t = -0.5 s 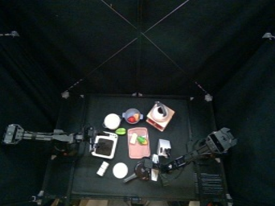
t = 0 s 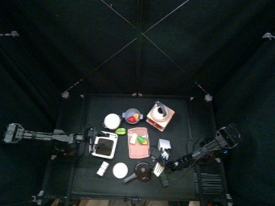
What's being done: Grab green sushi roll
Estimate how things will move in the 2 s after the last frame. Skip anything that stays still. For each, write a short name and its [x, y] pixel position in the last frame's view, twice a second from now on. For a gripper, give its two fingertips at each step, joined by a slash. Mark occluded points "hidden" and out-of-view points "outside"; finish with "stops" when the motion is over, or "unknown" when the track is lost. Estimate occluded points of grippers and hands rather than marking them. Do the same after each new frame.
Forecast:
robot's right gripper: [146, 170]/[149, 161] [154, 174]/[160, 167] [159, 182]/[166, 175] stops

